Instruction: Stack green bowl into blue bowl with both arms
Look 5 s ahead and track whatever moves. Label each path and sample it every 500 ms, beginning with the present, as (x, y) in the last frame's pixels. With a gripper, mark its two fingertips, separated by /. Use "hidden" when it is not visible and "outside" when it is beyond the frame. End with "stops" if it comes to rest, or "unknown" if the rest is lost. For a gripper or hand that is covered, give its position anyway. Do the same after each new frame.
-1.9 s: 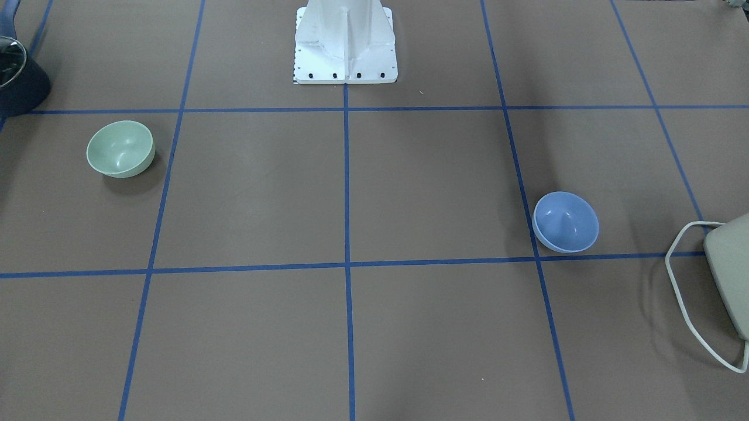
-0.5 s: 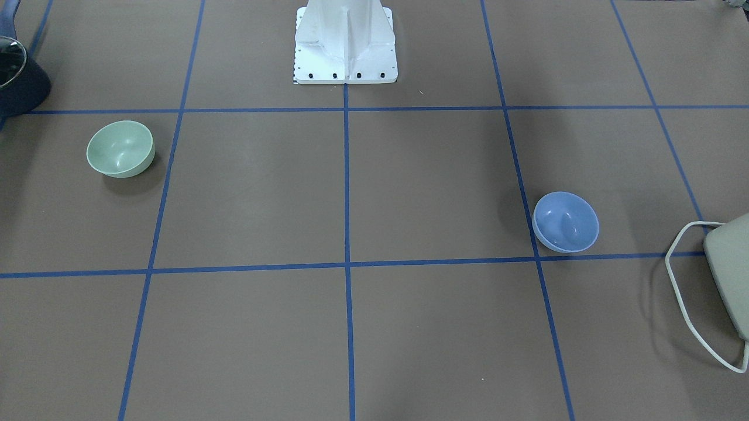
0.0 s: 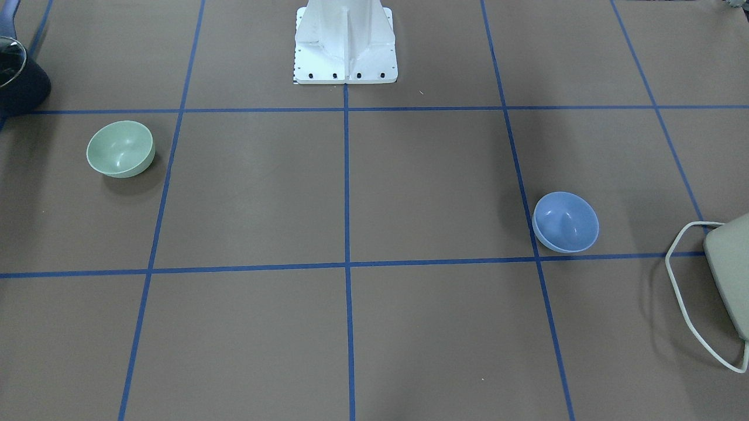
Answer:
blue bowl: (565, 222) (565, 222) (565, 222) (565, 222) (558, 220) (522, 210) (486, 201) (441, 192) (360, 189) (343, 191) (340, 192)
robot's left gripper: outside (715, 187)/(670, 167) (662, 211)/(621, 202) (624, 229)/(585, 222) (605, 236)/(585, 232) (592, 235)/(588, 234) (569, 216)/(568, 216) (463, 195)/(462, 195) (388, 192)/(386, 192) (371, 193)/(370, 193) (373, 196)/(371, 196)

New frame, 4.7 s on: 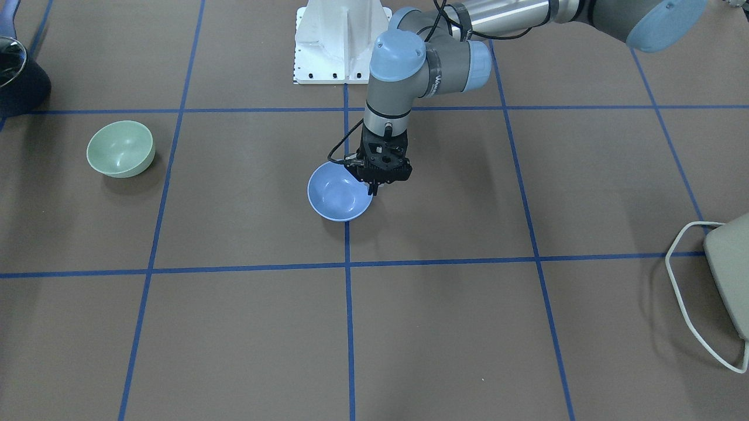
robot's left gripper: (372, 195)/(371, 195) (374, 196)/(371, 196) (402, 195)/(364, 190) (518, 194)/(470, 185) (718, 199)/(661, 184) outside outside outside outside stops
robot's right gripper: outside outside outside outside (57, 176)/(9, 180) (77, 147)/(30, 151) (96, 152)/(54, 156) (109, 159)/(75, 164) (100, 156)/(84, 159) (98, 155)/(96, 155) (92, 152)/(90, 153)

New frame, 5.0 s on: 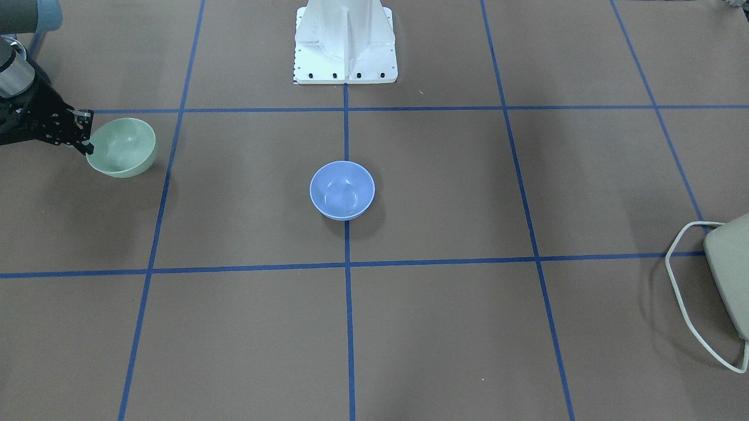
green bowl: (122, 147) (197, 158) (272, 168) (313, 175) (326, 180) (337, 184) stops
robot's right gripper: (92, 152)/(90, 153) (136, 172)/(134, 173) (232, 172)/(230, 172) (299, 173)/(297, 173) (307, 177)/(306, 177) (307, 179)/(305, 179) (310, 179)/(308, 178) (311, 181)/(309, 181) (311, 182)/(309, 182) (317, 187)/(300, 185) (261, 220)/(213, 216)

